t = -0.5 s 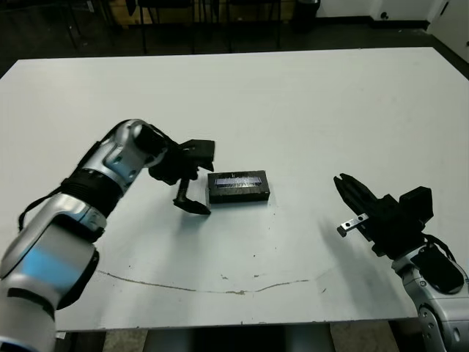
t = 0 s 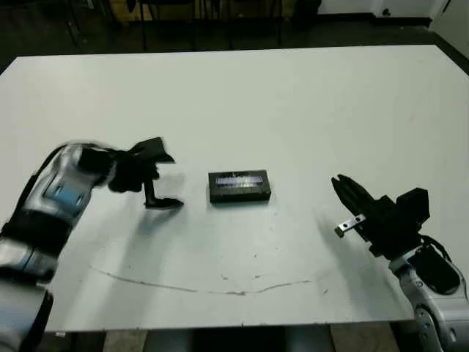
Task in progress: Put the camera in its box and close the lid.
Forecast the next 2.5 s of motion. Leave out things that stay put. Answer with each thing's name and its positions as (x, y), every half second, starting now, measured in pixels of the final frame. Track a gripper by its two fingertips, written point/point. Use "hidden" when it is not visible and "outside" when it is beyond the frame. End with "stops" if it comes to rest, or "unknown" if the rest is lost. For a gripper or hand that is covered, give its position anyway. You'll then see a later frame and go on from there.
left gripper: (175, 162)/(183, 204) (213, 118)/(234, 134) (225, 141)/(239, 152) (237, 164)/(245, 170) (240, 178)/(244, 181) (232, 179)/(235, 182)

